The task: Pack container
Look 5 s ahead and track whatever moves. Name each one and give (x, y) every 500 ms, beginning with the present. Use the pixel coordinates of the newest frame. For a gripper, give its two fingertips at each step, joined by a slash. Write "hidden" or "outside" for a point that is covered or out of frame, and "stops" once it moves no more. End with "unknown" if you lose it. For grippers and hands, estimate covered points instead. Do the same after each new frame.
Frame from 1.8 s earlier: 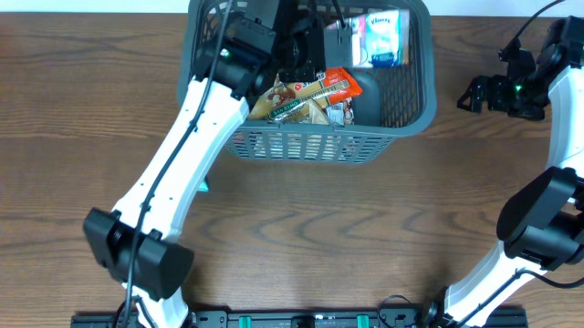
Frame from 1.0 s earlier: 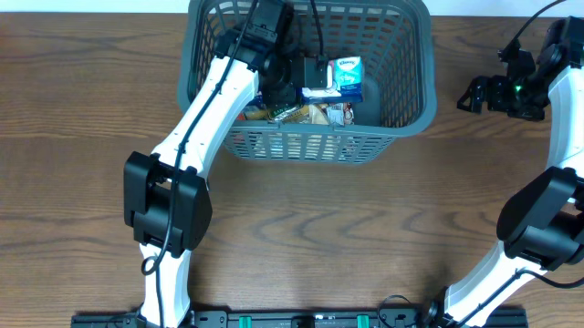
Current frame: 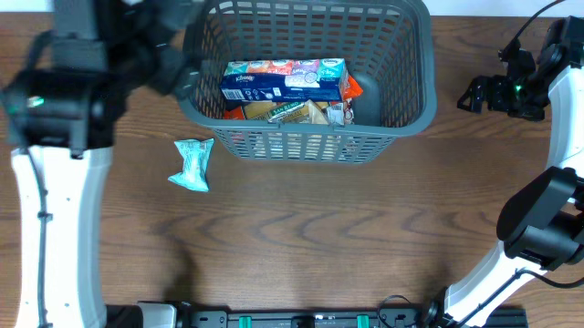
small teal packet: (192, 165) (192, 165) (192, 165) (192, 165) (192, 165) (192, 165) (187, 166) (180, 160) (159, 123) (156, 71) (273, 36)
robot's left gripper: (125, 27)/(184, 61) (51, 122)/(110, 113) (116, 154)/(161, 146) (148, 151)/(190, 148) (160, 153)/(200, 152) (164, 166)/(203, 164) (175, 172)/(195, 171) (183, 176)/(186, 176) (149, 125)/(152, 125) (132, 67)/(135, 67) (251, 13)/(254, 15)

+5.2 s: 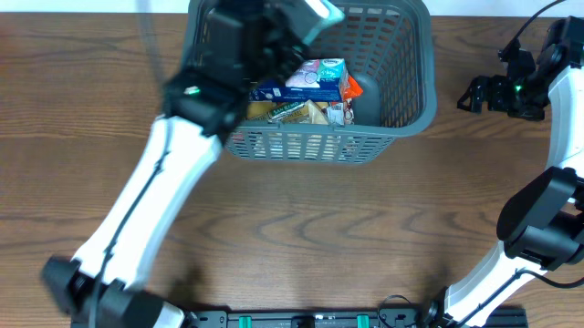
small teal packet: (319, 22) (358, 77) (354, 133) (358, 143) (357, 148) stops
robot's left gripper: (305, 28)/(307, 30) (344, 100)/(344, 102) (335, 118)/(335, 122) (331, 82)/(334, 128) (265, 16)/(293, 64) (131, 29)/(185, 54) (103, 54)/(160, 71) (103, 55)/(160, 72) (104, 58)/(161, 75) (100, 68)/(157, 78) (91, 94)/(150, 100)
robot's right gripper: (465, 105)/(507, 111) (465, 105)/(507, 111) (465, 105)/(507, 111) (465, 105)/(507, 111) (457, 97)/(497, 103) (446, 82)/(481, 85) (418, 73)/(448, 69) (422, 58)/(457, 54) (439, 50)/(480, 51) (487, 49)/(537, 54) (503, 75)/(559, 83)

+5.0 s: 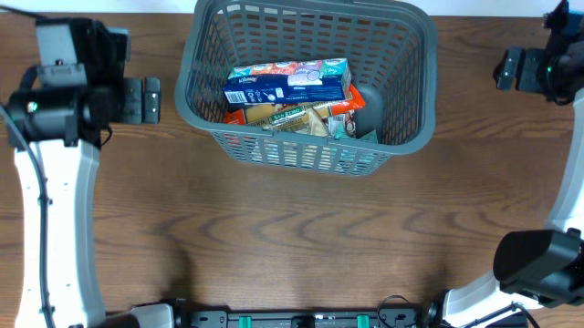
robot's left gripper: (91, 94)/(150, 100) (100, 143)/(159, 147) (112, 161)/(171, 170) (131, 184)/(187, 195) stops
robot's right gripper: (503, 75)/(559, 83) (500, 114)/(559, 126) (483, 152)/(541, 165) (460, 189)/(515, 199) (456, 193)/(510, 202) (456, 192)/(510, 201) (433, 196)/(487, 193) (430, 188)/(487, 183) (415, 186)/(468, 181) (419, 183)/(469, 184) (434, 176)/(483, 185)

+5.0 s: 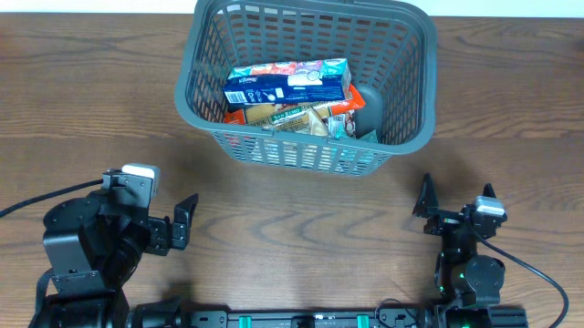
robot's left gripper: (132, 187)/(187, 198) (132, 187)/(187, 198) (132, 187)/(187, 198) (132, 187)/(187, 198) (135, 192)/(191, 205) (142, 193)/(199, 208) (132, 179)/(188, 184) (153, 186)/(203, 193) stops
robot's right gripper: (434, 176)/(483, 185) (423, 179)/(472, 185) stops

